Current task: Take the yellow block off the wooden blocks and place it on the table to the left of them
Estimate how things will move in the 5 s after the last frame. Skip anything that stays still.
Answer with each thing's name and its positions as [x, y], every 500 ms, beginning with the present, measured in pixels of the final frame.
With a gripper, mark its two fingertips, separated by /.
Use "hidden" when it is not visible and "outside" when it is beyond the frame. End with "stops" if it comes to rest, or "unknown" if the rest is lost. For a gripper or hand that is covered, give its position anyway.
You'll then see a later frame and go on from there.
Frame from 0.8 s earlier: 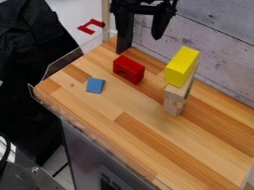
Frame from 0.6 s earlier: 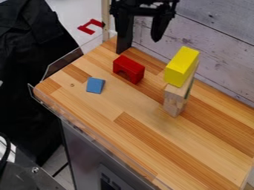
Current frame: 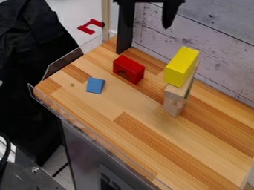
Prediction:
yellow rectangular block: [181, 67] [181, 67] [181, 67] [181, 67] [181, 67] [182, 64] [183, 62] [184, 60] [187, 47] [149, 51] [139, 64]
black robot gripper: [130, 27]/[166, 29] [144, 16]/[182, 21] [151, 25]/[189, 32] [158, 35]/[195, 44] [166, 44]/[202, 56] [168, 47]/[200, 57] [171, 50]/[199, 58] [173, 52]/[198, 59] [177, 41]/[200, 47] [140, 45]/[160, 51] [130, 56]/[148, 63]

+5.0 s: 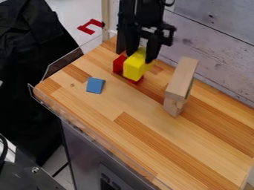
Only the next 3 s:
yellow rectangular block: [139, 64] [137, 80] [135, 89] [135, 95] [137, 95] [141, 92] [146, 88]
black robot gripper: [130, 56]/[148, 63] [129, 72]/[145, 80] [128, 82]/[144, 90] [127, 88]/[144, 96] [130, 88]/[146, 96] [134, 85]/[149, 93] [139, 81]/[154, 88]

